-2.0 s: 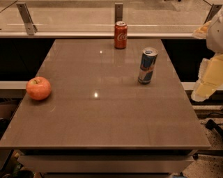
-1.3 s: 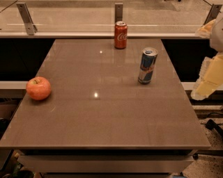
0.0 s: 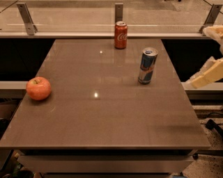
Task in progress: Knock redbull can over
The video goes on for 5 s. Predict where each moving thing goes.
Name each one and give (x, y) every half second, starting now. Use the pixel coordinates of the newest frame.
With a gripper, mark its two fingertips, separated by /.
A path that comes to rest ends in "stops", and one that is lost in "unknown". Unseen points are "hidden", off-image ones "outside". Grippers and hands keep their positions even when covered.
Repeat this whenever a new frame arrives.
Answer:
robot gripper with yellow fingers: (187, 84)/(204, 31) (179, 86)/(195, 35) (170, 88)/(187, 40) (164, 88)/(178, 43) (158, 86)/(169, 44) (151, 83)/(160, 45) (146, 82)/(152, 46) (143, 84)/(148, 50) (140, 81)/(143, 54) (136, 75)/(138, 59) (134, 72)/(135, 61)

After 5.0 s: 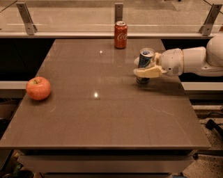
blue and silver Red Bull can: (145, 66) (145, 66) (146, 64) (149, 62) (151, 60) (152, 58) (156, 58) (158, 60) (158, 62) (157, 65) (155, 67)
robot gripper with yellow fingers: (134, 72)/(135, 61) (134, 72)/(135, 62) (136, 70)/(136, 61) (138, 69)/(139, 59) (141, 67)/(142, 57) (143, 66)/(144, 56) (147, 66)/(148, 57) (151, 68)/(151, 59) (152, 71)/(152, 62) (151, 75)/(152, 65) (150, 77)/(151, 67)

